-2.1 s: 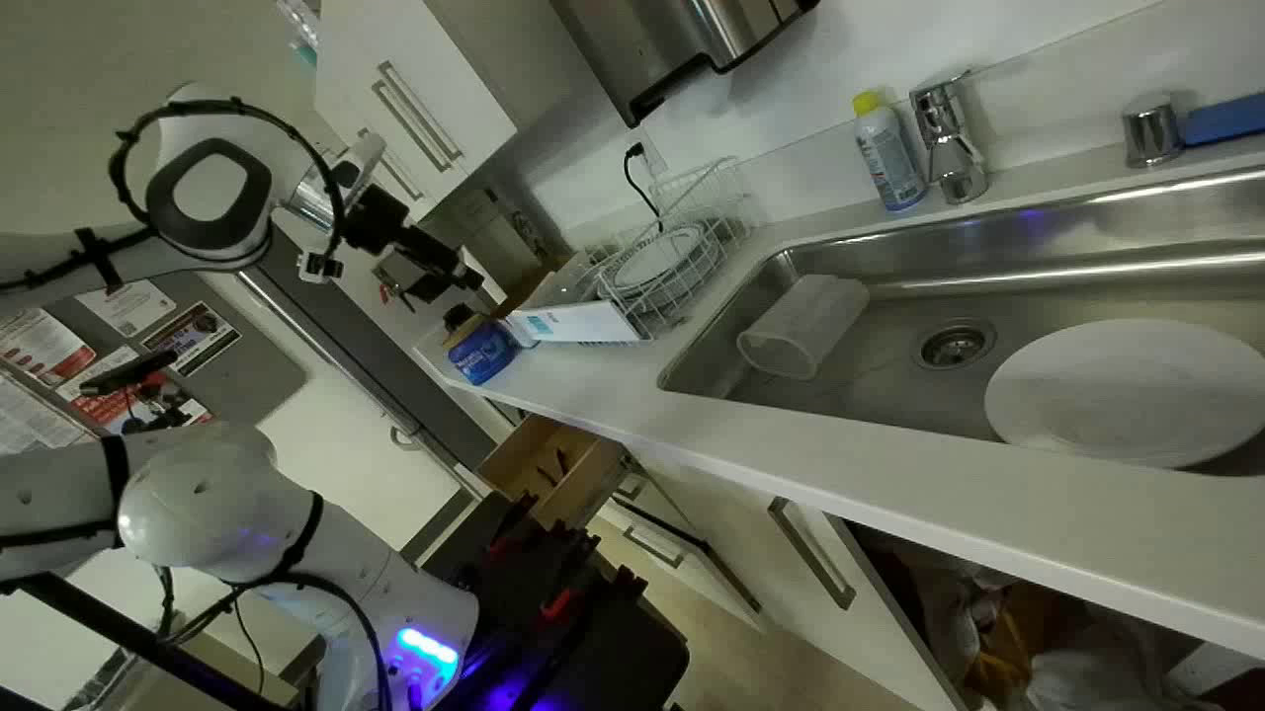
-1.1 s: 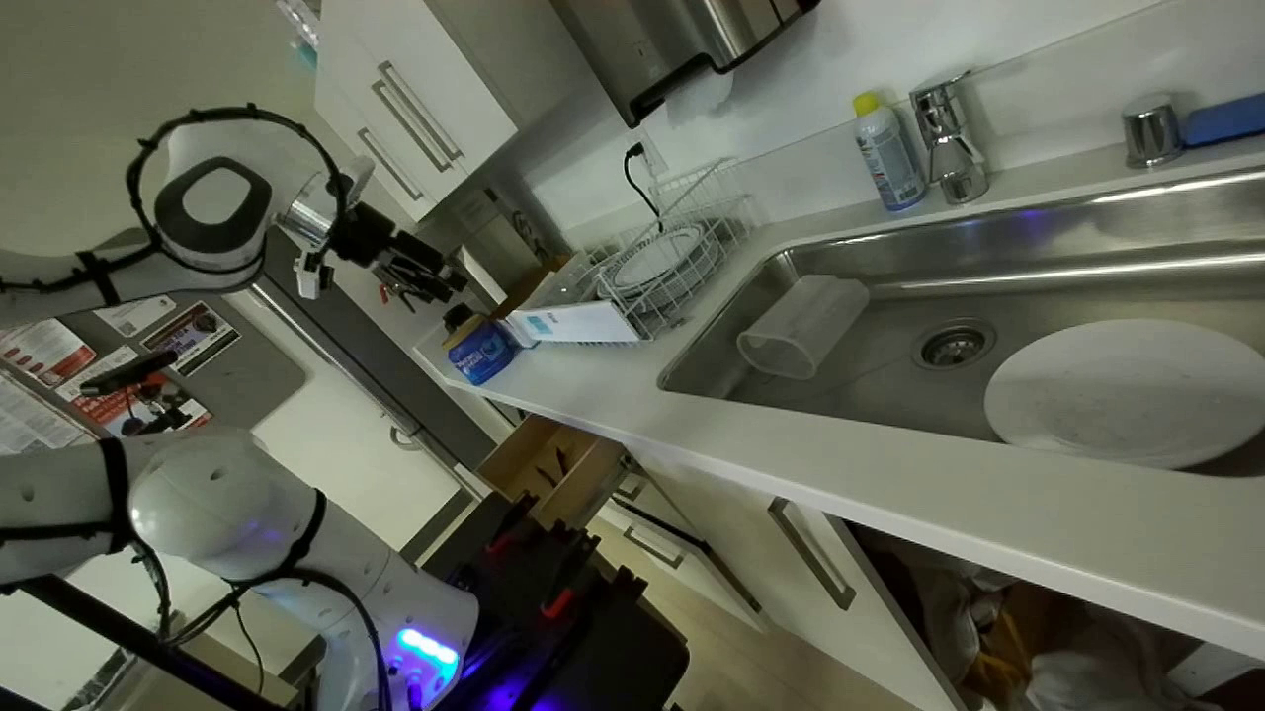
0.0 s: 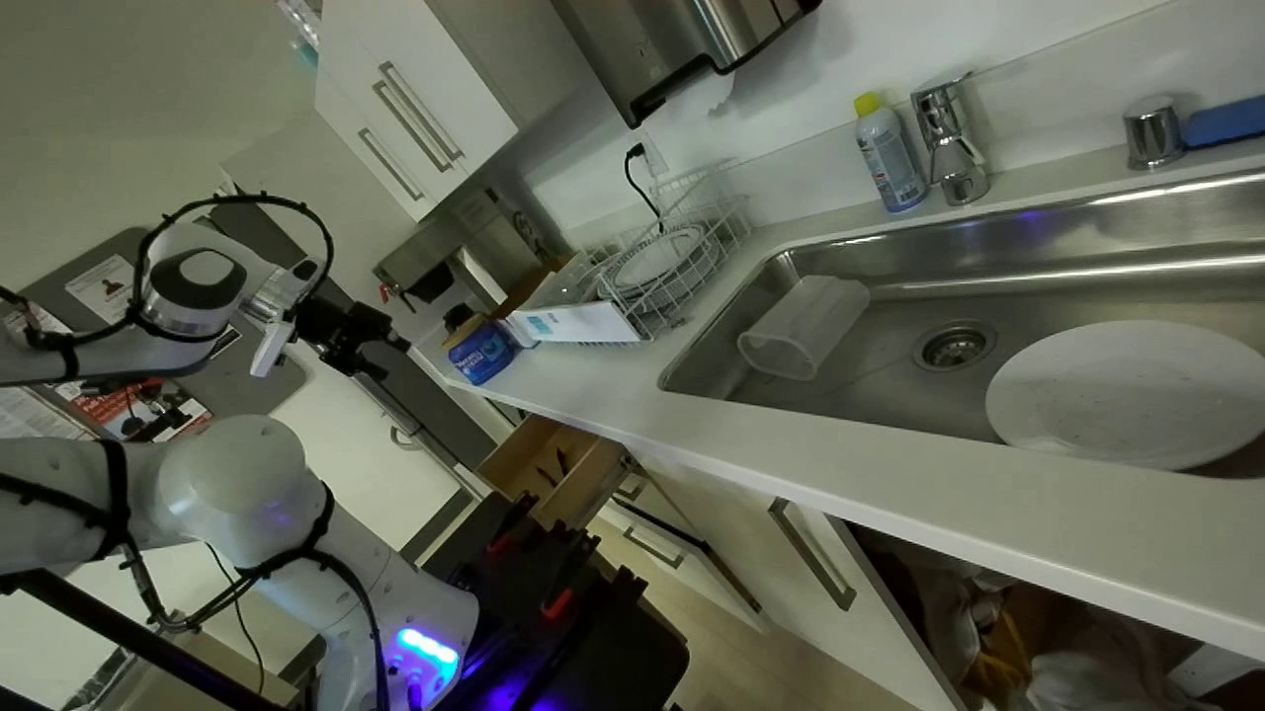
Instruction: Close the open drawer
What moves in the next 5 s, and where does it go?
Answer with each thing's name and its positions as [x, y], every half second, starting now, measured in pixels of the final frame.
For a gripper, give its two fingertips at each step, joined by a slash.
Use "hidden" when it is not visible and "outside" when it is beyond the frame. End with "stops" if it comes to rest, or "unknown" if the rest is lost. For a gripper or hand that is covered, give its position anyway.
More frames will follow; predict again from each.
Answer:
gripper: [408, 348]/[387, 374] [389, 378]/[365, 411] [390, 436]/[364, 473] [399, 442]/[373, 479] [391, 446]/[372, 487] [387, 462]/[380, 502] [397, 477]/[389, 517] [405, 497]/[403, 521] [432, 517]/[432, 518] [437, 517]/[437, 518] [477, 506]/[477, 507]

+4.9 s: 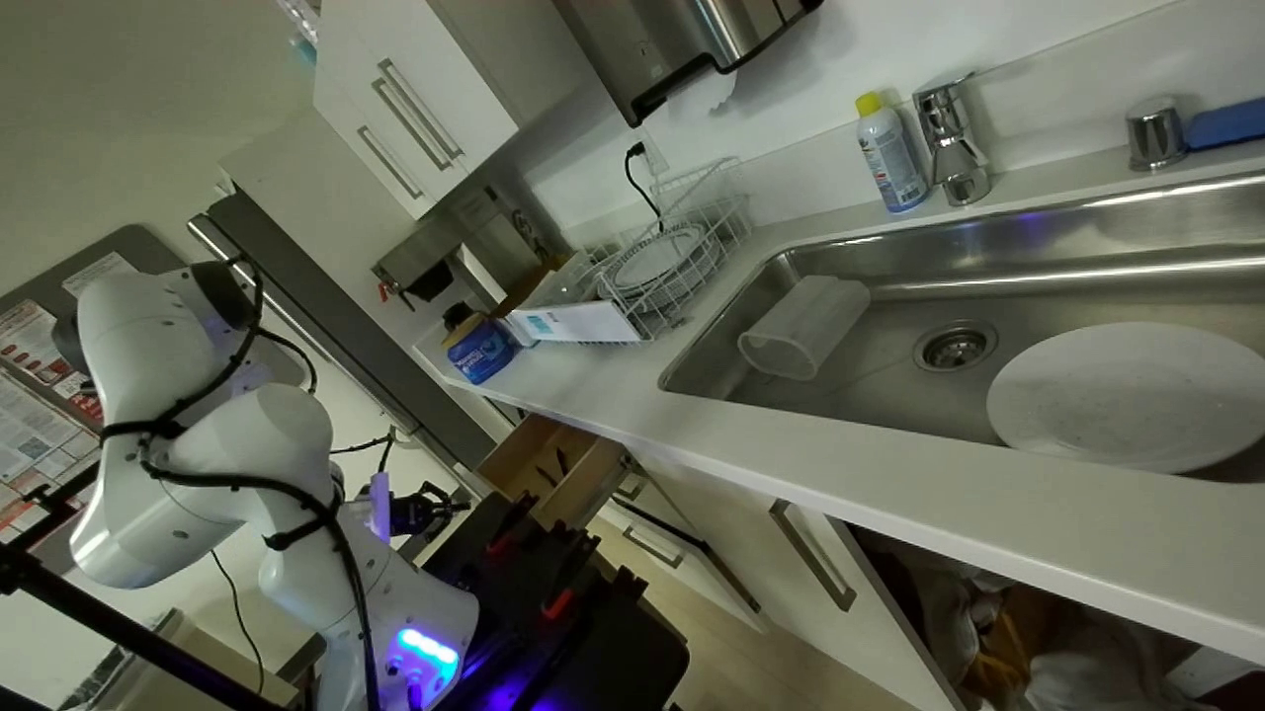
wooden drawer with white front: [547, 478] [551, 476] [566, 469] [578, 464] [579, 464] [579, 464] [579, 464] [585, 461] [595, 457] [604, 453] [614, 449]
gripper: [468, 507]/[468, 507] [490, 497]/[490, 497] [492, 456]/[492, 457] [514, 424]/[514, 425] [487, 409]/[487, 410] [425, 444]/[425, 444] [461, 461]/[461, 462] [496, 465]/[496, 466] [513, 459]/[513, 459] [534, 443]/[535, 443] [553, 430]/[553, 430]

